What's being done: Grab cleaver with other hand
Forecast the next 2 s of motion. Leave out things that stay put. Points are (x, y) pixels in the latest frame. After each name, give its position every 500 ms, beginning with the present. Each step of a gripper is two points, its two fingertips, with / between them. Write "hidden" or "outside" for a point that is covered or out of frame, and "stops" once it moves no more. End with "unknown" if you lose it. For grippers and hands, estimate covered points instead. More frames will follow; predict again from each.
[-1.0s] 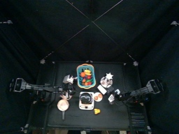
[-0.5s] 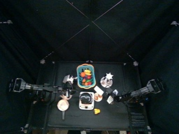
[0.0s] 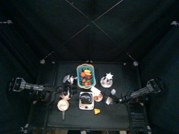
white cleaver with black handle: (97, 91) (95, 92) (93, 93) (92, 94) (92, 94)
robot's left gripper: (79, 88)/(80, 93) (83, 87)/(84, 91) (83, 91)/(85, 95) (85, 91)/(87, 95) (86, 92)/(87, 95)
robot's right gripper: (102, 96)/(103, 94) (99, 96)/(99, 93) stops

